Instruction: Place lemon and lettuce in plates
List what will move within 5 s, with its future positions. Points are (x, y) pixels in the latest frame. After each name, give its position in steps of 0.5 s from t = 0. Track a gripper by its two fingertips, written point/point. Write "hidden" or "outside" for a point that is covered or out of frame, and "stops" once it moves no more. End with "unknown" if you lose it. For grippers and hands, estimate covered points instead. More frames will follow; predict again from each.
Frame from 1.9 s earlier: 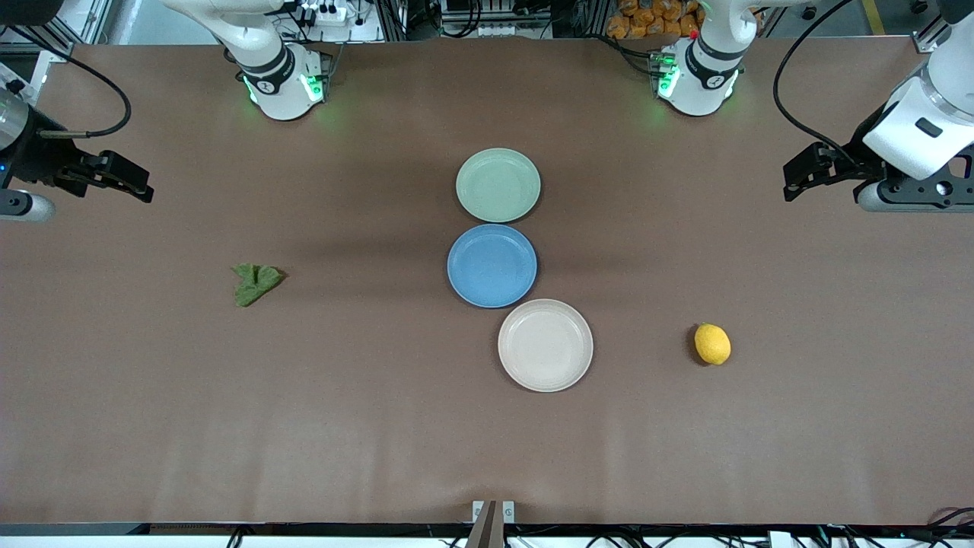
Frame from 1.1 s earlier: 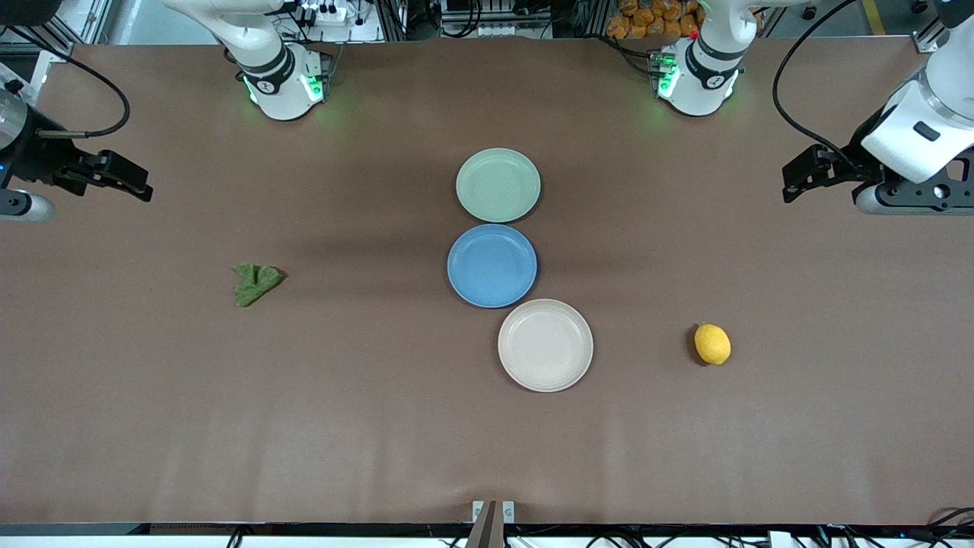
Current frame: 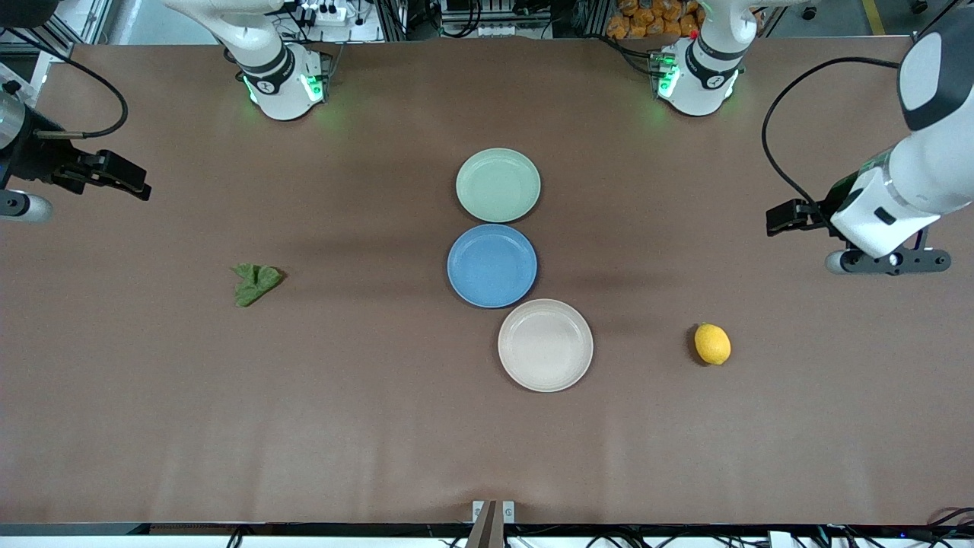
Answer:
robot's left gripper: (770, 232)/(826, 231) (772, 251)/(824, 248) (767, 276)/(817, 272) (747, 299)/(794, 298) (719, 322)/(764, 320) (711, 333)/(755, 332) (702, 350)/(743, 346) (691, 350)/(732, 347) stops
robot's right gripper: (87, 189)/(147, 194) (86, 187)/(146, 193) (85, 187)/(145, 193) (87, 186)/(147, 192) (90, 188)/(149, 194) (104, 207)/(160, 210) (104, 231)/(155, 232) (140, 244)/(188, 245) (167, 250)/(211, 251) (195, 263)/(235, 264) (231, 268)/(268, 271)

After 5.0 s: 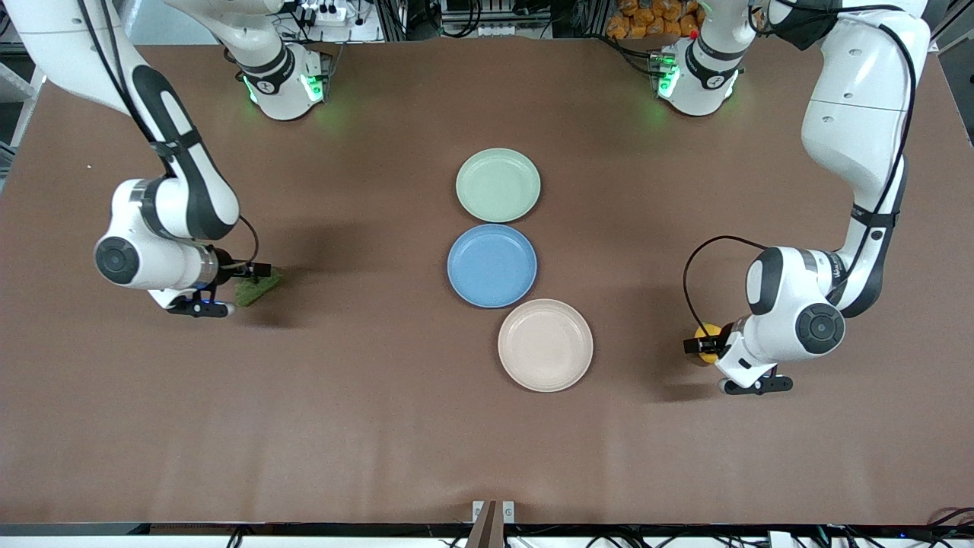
yellow lemon: (712, 344) (712, 344) (710, 346) (705, 345) (688, 336) (657, 321) (620, 305) (592, 305) (569, 309) (555, 315) (554, 317)
green lettuce leaf: (256, 283) (256, 283) (252, 283) (247, 285) (245, 285) (268, 279) (310, 268) (361, 246) (410, 221) (451, 198) (474, 192)
robot's left gripper: (690, 349)/(729, 345) (695, 350)/(724, 347) (696, 351)/(723, 348) (691, 356)/(719, 352) (675, 345)/(703, 339) (637, 329)/(665, 324) (603, 318)/(630, 309) (578, 316)/(604, 306) (555, 324)/(579, 312) (541, 331)/(564, 317) (541, 337)/(576, 319)
robot's right gripper: (229, 268)/(266, 271) (241, 271)/(278, 275) (248, 270)/(278, 274) (254, 269)/(257, 270) (250, 267)/(251, 267) (262, 262)/(263, 262) (317, 246)/(318, 246) (360, 228)/(362, 228) (421, 203)/(422, 204) (457, 192)/(458, 192) (483, 184)/(484, 185)

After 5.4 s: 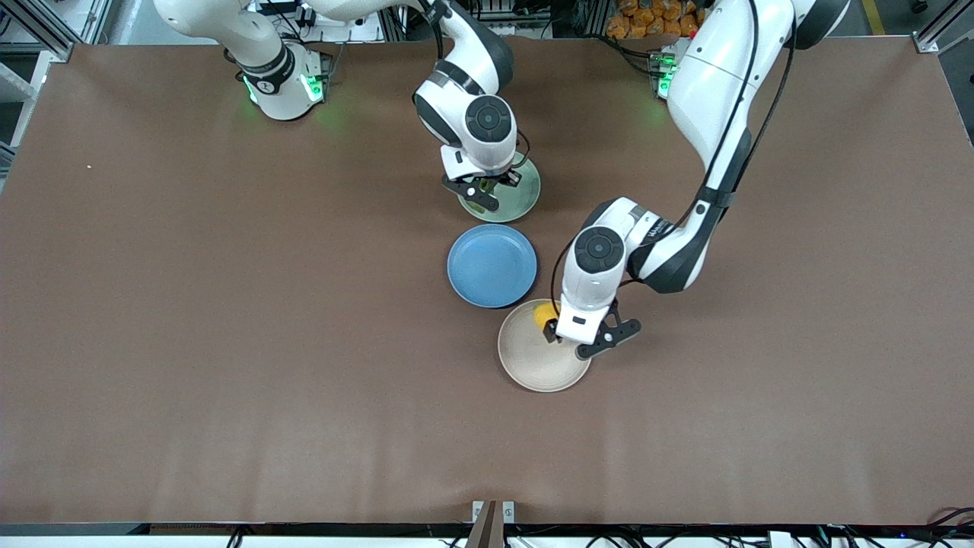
robot's left gripper: (558, 338)/(594, 320) (596, 345)/(634, 325) (647, 342)/(687, 325) (675, 344)/(712, 324) (676, 325)/(710, 305) (676, 311)/(710, 292) (702, 316)/(735, 295) (705, 293)/(740, 275) (719, 273)/(763, 264) (728, 264)/(777, 255) (754, 243)/(811, 240)
robot's right gripper: (493, 177)/(494, 177) (492, 183)/(495, 184) (495, 174)/(497, 176) (481, 165)/(503, 176) (456, 168)/(492, 187) (408, 182)/(447, 201) (342, 208)/(385, 224) (288, 216)/(334, 229) (227, 221)/(280, 227) (188, 217)/(244, 221) (122, 190)/(183, 193)

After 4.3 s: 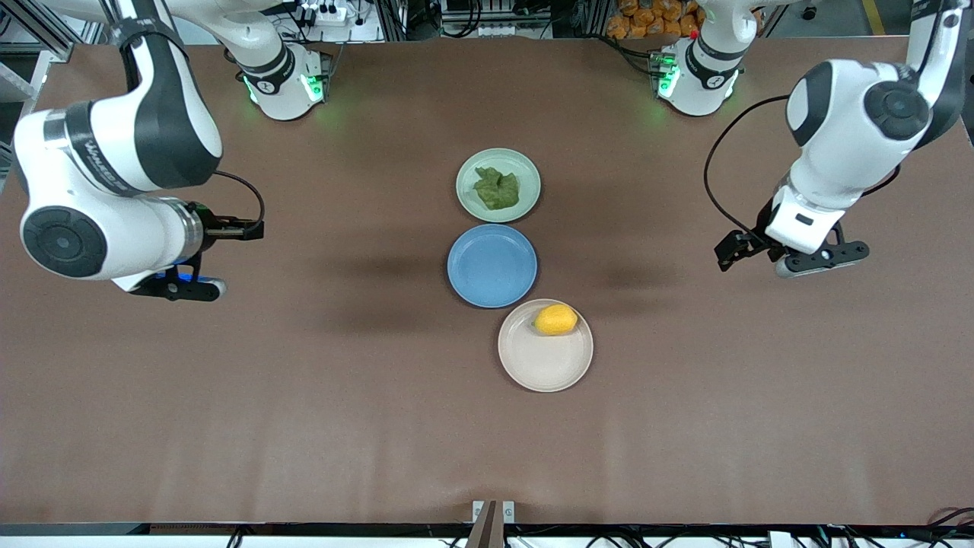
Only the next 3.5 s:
robot's left gripper: (723, 268)/(768, 259) (742, 253)/(795, 248) (789, 216)/(851, 213) (775, 204)/(839, 204) (781, 204)/(844, 203) (778, 192)/(841, 191) (787, 183)/(851, 181) (789, 182)/(853, 180)
robot's right gripper: (201, 220)/(255, 225) (150, 206)/(209, 207) (104, 159)/(169, 163) (122, 174)/(184, 175) (111, 180)/(171, 184) (115, 172)/(174, 175) (104, 167)/(164, 171) (104, 170)/(164, 174)

